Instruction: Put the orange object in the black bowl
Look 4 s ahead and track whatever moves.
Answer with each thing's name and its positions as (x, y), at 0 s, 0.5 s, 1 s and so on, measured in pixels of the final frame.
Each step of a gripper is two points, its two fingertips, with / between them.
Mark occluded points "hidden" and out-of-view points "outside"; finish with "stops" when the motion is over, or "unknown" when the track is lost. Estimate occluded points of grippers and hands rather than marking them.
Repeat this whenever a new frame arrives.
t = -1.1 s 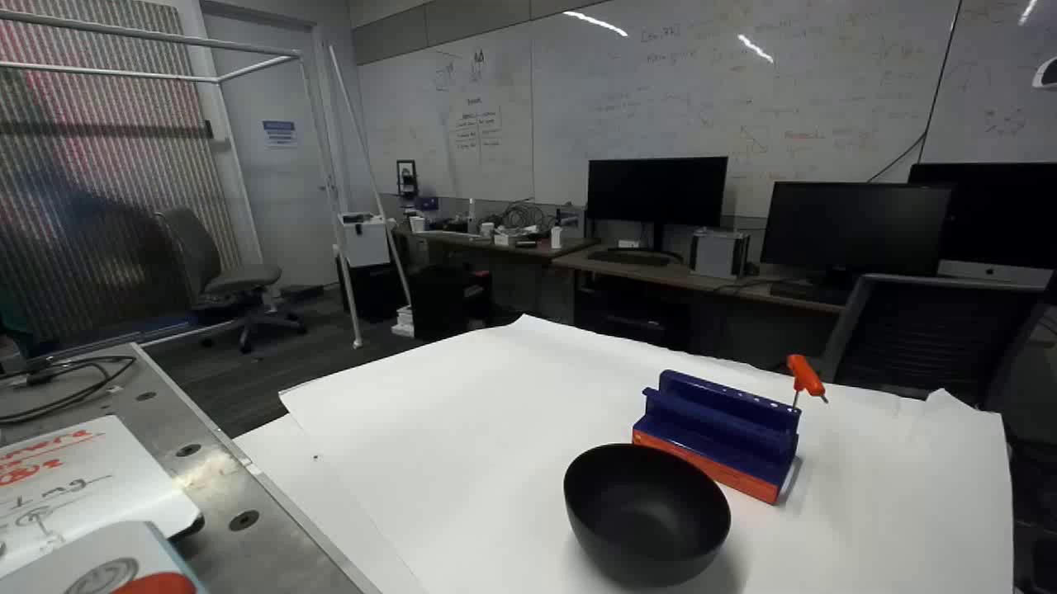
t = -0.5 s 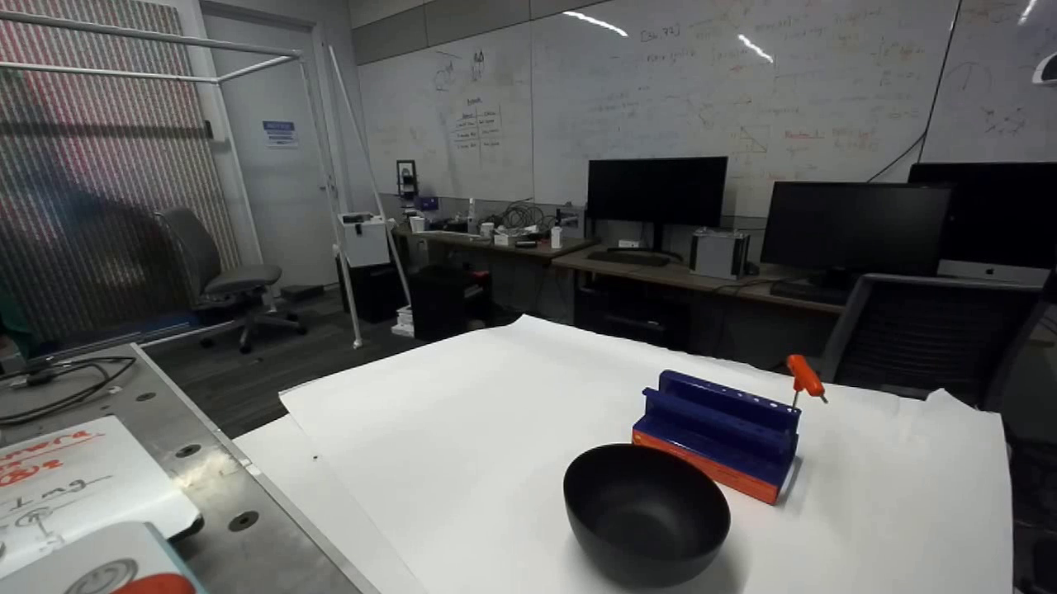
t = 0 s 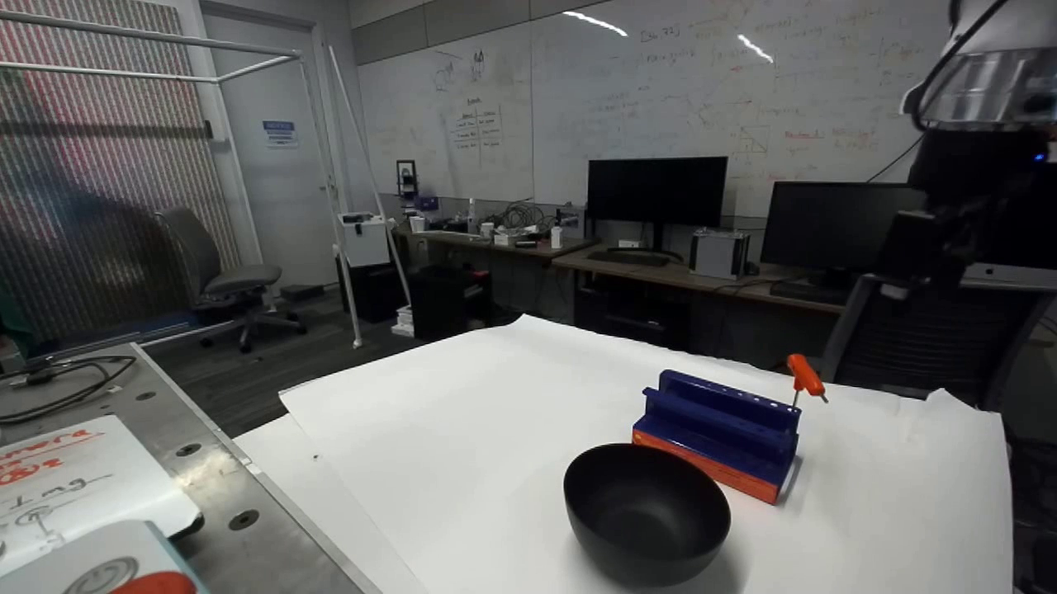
orange T-handle hex key: (801, 394) (801, 394) (801, 394) (803, 387) (807, 365) (784, 318) (739, 387) (718, 488) (715, 566)
gripper: (938, 299)/(895, 320) (866, 343)/(802, 365) (842, 369)/(779, 386) (821, 376)/(790, 383) (811, 370)/(796, 373) (789, 277)/(772, 277) (744, 366)/(728, 362) (708, 474)/(691, 471) (723, 460)/(673, 456)

